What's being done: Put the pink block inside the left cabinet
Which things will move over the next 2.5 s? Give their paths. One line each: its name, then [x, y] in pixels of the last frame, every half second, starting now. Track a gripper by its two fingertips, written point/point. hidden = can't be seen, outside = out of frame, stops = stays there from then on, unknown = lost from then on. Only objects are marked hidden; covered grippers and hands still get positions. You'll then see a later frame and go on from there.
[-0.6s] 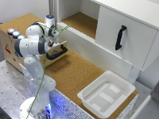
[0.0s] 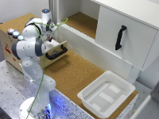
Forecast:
pink block: [49, 38] [51, 31] [58, 25] [67, 22] [70, 23] [71, 24]
gripper: [51, 37]/[49, 35] [53, 30]/[50, 29] [61, 23]/[58, 22] [70, 21]/[67, 20] [73, 21]/[70, 20] [72, 22]/[67, 20]

